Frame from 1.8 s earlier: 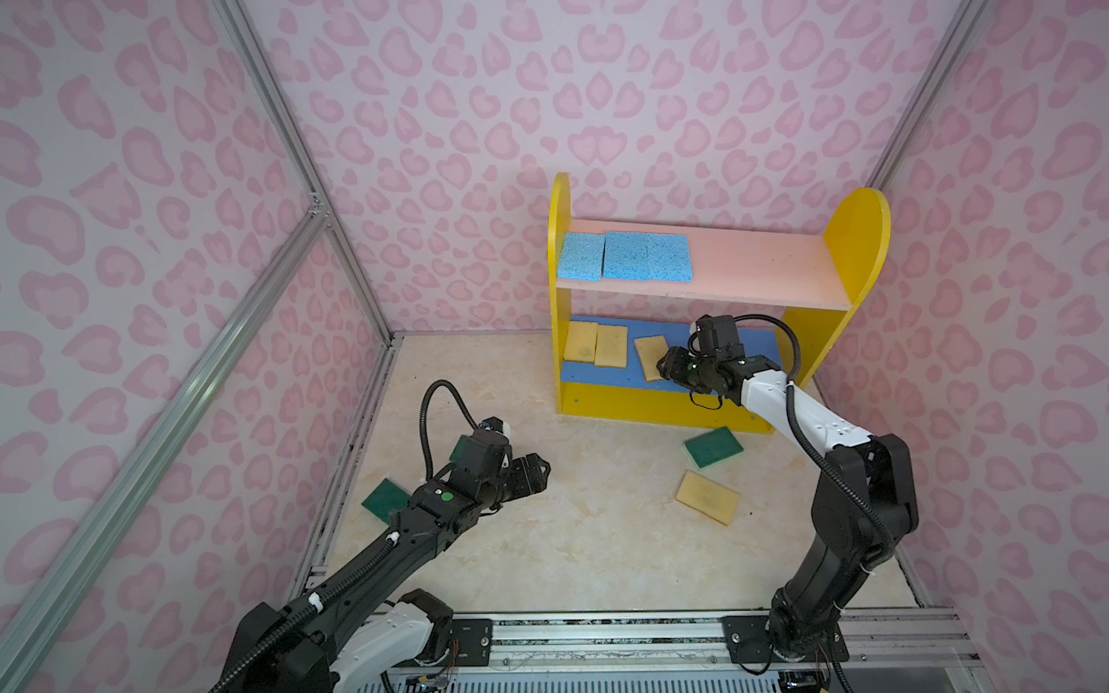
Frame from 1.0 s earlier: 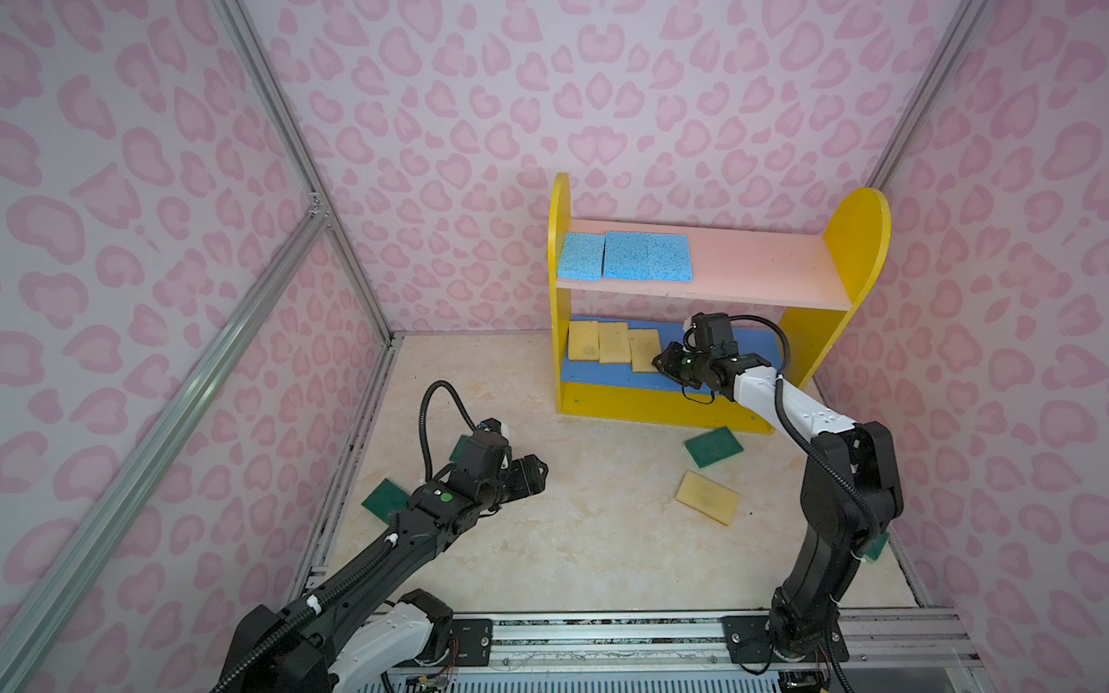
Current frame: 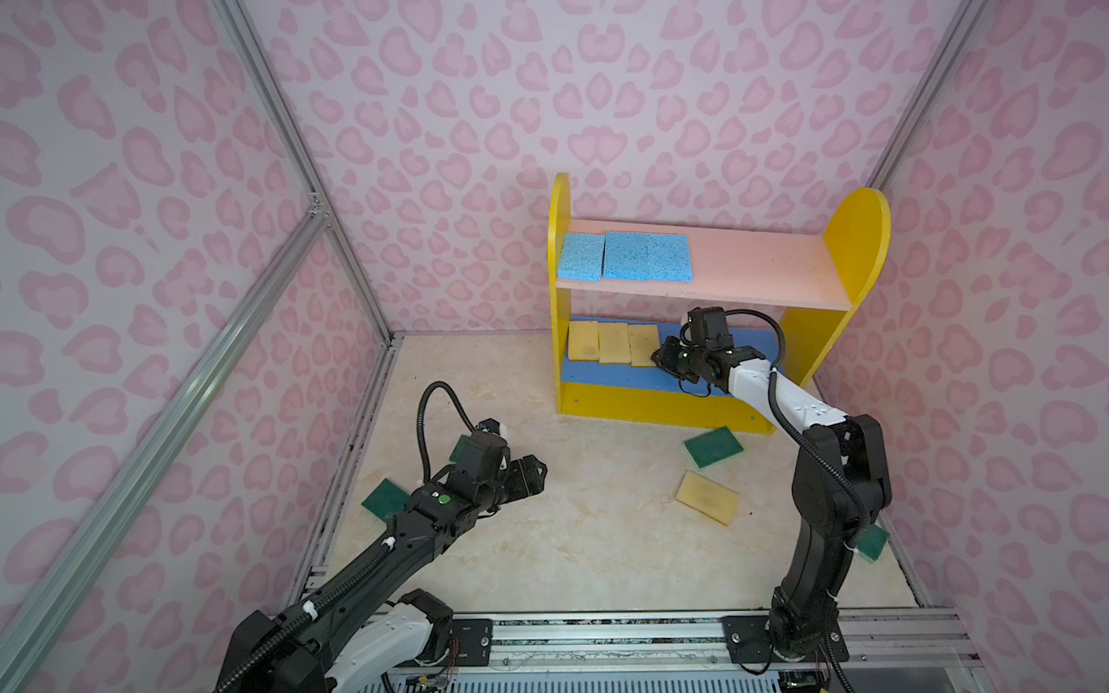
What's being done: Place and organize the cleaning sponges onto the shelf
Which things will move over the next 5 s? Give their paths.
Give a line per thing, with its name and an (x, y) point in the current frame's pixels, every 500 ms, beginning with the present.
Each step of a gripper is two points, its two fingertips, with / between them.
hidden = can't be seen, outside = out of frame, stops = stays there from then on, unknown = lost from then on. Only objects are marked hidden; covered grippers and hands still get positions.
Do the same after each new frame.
yellow sponge: (707, 497) (707, 497) (707, 497) (707, 497) (707, 497) (710, 497) (714, 494) (649, 491) (603, 500) stops
robot's left gripper: (514, 478)/(546, 469) (514, 480)/(546, 471) (531, 484)/(560, 478) (589, 492)/(615, 494) (648, 494)/(678, 499) (677, 490)/(699, 493) (688, 494)/(689, 494) (619, 493)/(619, 493) (567, 498)/(597, 487) (573, 470)/(584, 467) (578, 478)/(584, 476)
robot's right gripper: (653, 357)/(660, 361) (644, 363)/(656, 369) (645, 361)/(669, 373) (679, 395)/(705, 406) (720, 439)/(745, 454) (718, 445)/(741, 461) (719, 445)/(742, 460) (692, 449)/(715, 461) (662, 467)/(675, 472) (634, 507)/(644, 509) (618, 523)/(625, 525)

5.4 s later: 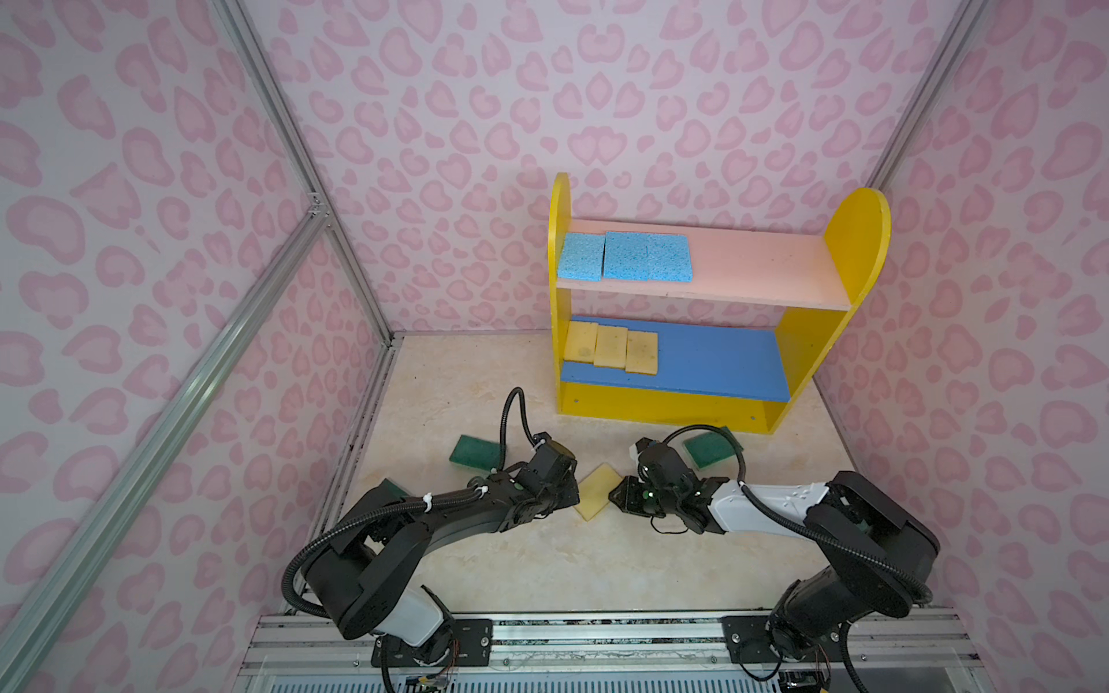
yellow sponge: (598, 490) (592, 481) (592, 480) (592, 471) (592, 461) (597, 455) (609, 445) (622, 435) (688, 398) (695, 362) (682, 356)
robot's left gripper: (568, 490)/(572, 489) (558, 496)/(565, 494) (564, 488)/(581, 487) (581, 488)/(582, 488) (583, 476)/(583, 476) (584, 474)/(585, 473) (585, 473)/(586, 473) (560, 470)/(589, 464) (544, 476)/(583, 469) (526, 476)/(565, 467) (511, 478)/(549, 467)
robot's right gripper: (609, 497)/(616, 498) (599, 474)/(612, 477) (622, 480)/(641, 485) (633, 479)/(654, 484) (612, 489)/(635, 493) (603, 481)/(617, 484) (605, 478)/(607, 479) (634, 459)/(634, 459) (701, 424)/(702, 424) (703, 384)/(704, 384) (693, 367)/(693, 367)

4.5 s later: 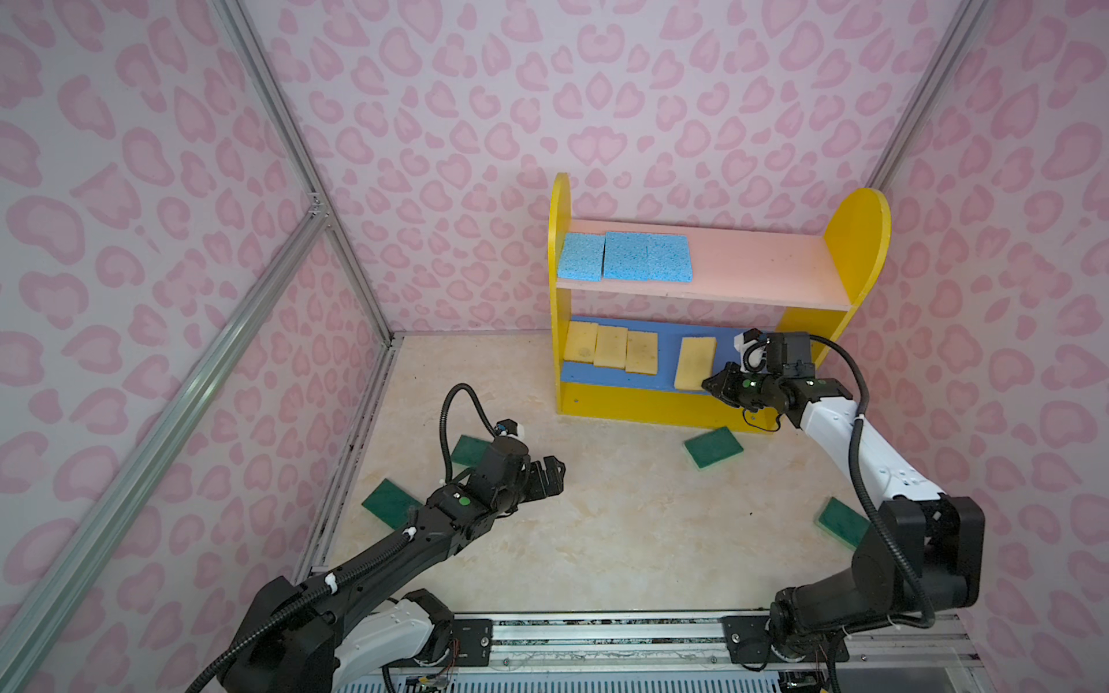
green sponge: (478, 452) (478, 452) (478, 452) (478, 452) (478, 452) (478, 452) (478, 452) (479, 453) (486, 452) (507, 449) (540, 444)
robot's left gripper: (526, 476)/(565, 467) (511, 478)/(549, 467) (506, 475)/(544, 463) (505, 474)/(543, 462) (505, 473)/(543, 461) (496, 476)/(532, 460) (478, 478)/(503, 460) (468, 485)/(491, 466) (479, 467)/(482, 464) (501, 462)/(502, 462) (535, 456)/(535, 456)
robot's right gripper: (703, 384)/(704, 384) (693, 367)/(693, 367) (685, 371)/(686, 372) (686, 376)/(689, 377) (678, 372)/(687, 377) (679, 363)/(700, 374) (676, 387)/(701, 395) (672, 400)/(695, 406) (666, 436)/(688, 438) (639, 445)/(661, 450) (595, 452)/(611, 455)

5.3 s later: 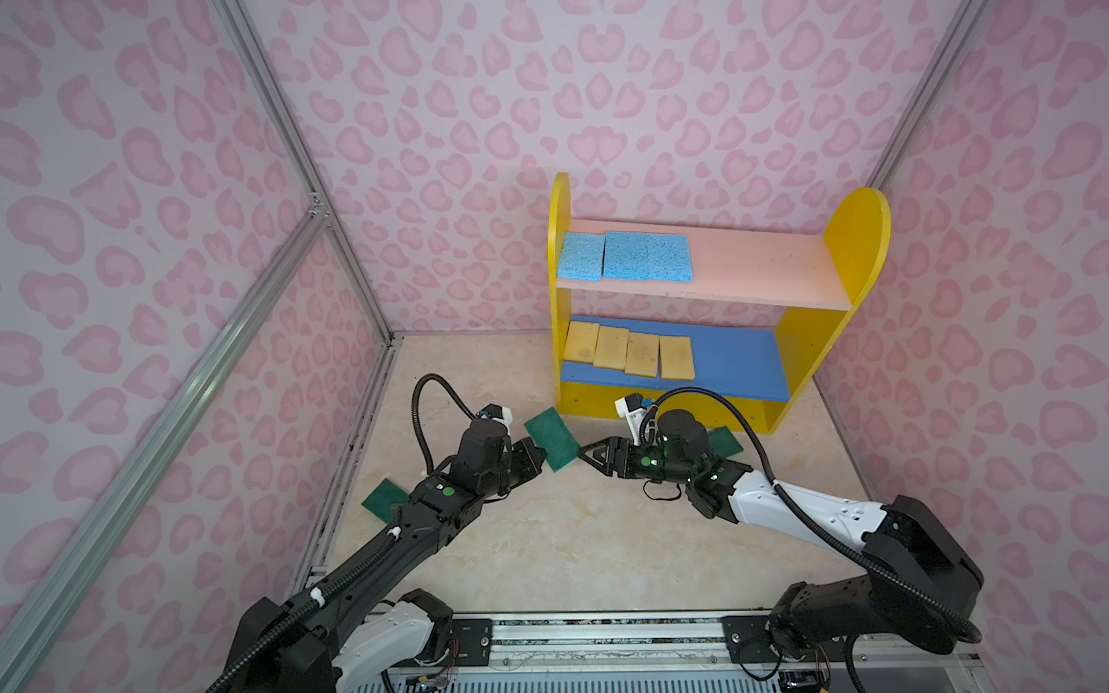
green sponge: (553, 438) (555, 436) (561, 438) (568, 443) (575, 449) (587, 427) (593, 408) (593, 394) (585, 390) stops
robot's left gripper: (545, 453)/(546, 452) (549, 448)/(549, 448) (550, 449)/(550, 449) (551, 451)/(551, 451) (526, 463)/(560, 447) (509, 477)/(545, 461) (495, 489)/(531, 472) stops
robot's right gripper: (578, 452)/(593, 454) (573, 451)/(584, 453) (577, 447)/(586, 449) (582, 450)/(585, 450) (598, 463)/(598, 464) (614, 443)/(615, 444) (605, 426)/(605, 426) (602, 412)/(602, 413) (595, 404)/(596, 404) (587, 398)/(589, 401) (585, 396)/(594, 410)

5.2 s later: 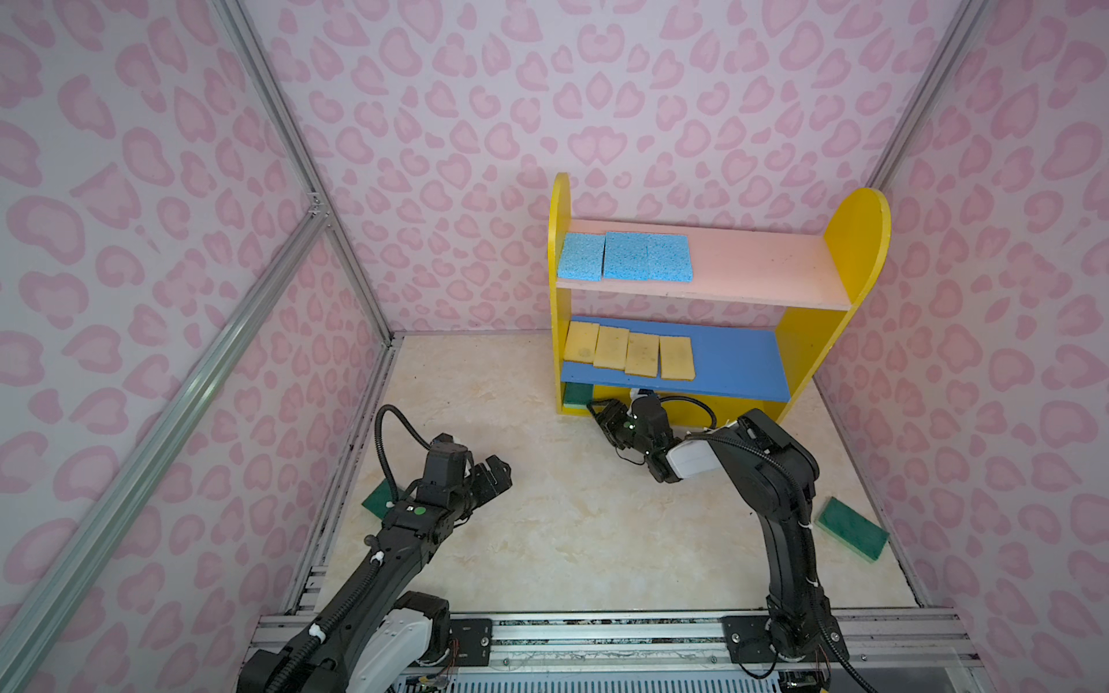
green sponge: (392, 504) (392, 504) (392, 504) (393, 504) (395, 503) hidden hidden hidden (425, 487) stops
robot's left gripper: (475, 490)/(509, 468) (421, 498)/(451, 462) (383, 545)/(406, 499) (386, 549)/(408, 504) (396, 537)/(411, 505) (414, 514)/(426, 497) (470, 493)/(485, 480) (426, 501)/(456, 465) (413, 514)/(436, 475) stops
robot's right gripper: (589, 404)/(598, 418) (580, 423)/(591, 434) (582, 430)/(594, 440) (585, 430)/(597, 439) (593, 431)/(604, 440) (602, 434)/(614, 443) (622, 437)/(634, 447) (628, 440)/(646, 452) stops

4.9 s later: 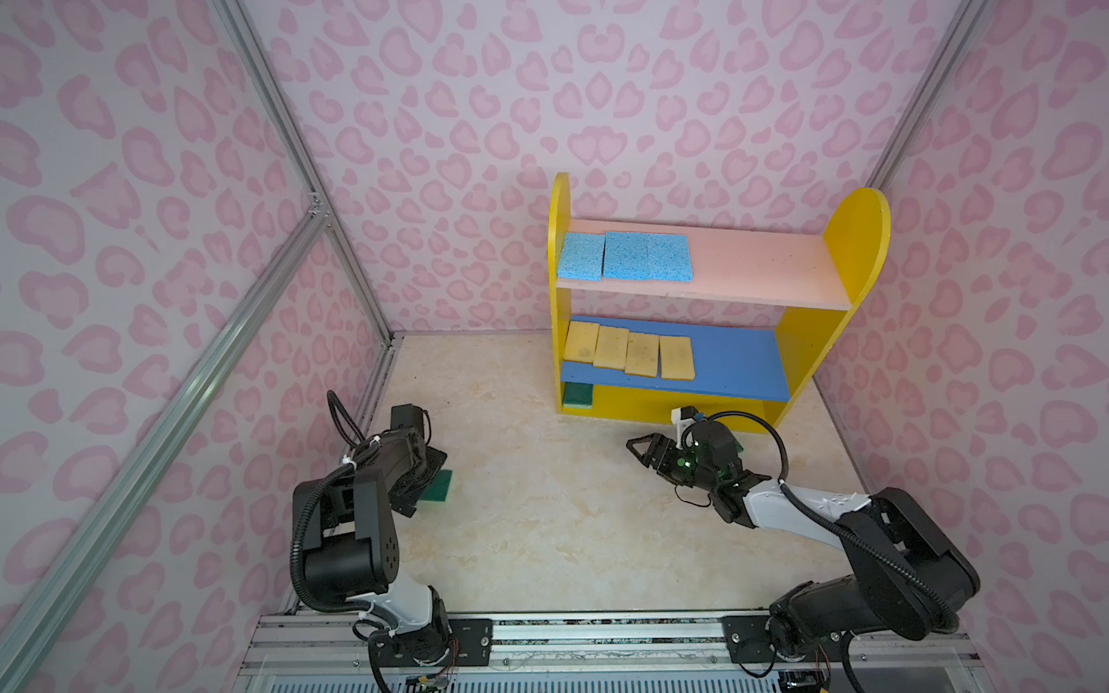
green sponge: (425, 485) (457, 476) (513, 459) (551, 469) (589, 478) (596, 479) (597, 473) (598, 464) (598, 463) (602, 446) (606, 429)
robot's left gripper: (409, 508)/(432, 470) (419, 500)/(435, 475) (501, 460)/(525, 446) (572, 472)/(614, 465) (569, 485)/(586, 483) (578, 493)/(592, 490) (587, 482)/(589, 481) (589, 473)/(590, 473) (591, 471)/(592, 471) (581, 475)/(603, 469) (536, 477)/(573, 466)
robot's right gripper: (628, 443)/(645, 455) (630, 440)/(646, 451) (648, 443)/(664, 454) (676, 461)/(698, 476) (657, 476)/(679, 488) (648, 477)/(669, 487) (636, 482)/(657, 490) (618, 482)/(629, 489) (614, 480)/(621, 485) (618, 478)/(619, 479) (630, 450)/(630, 450)

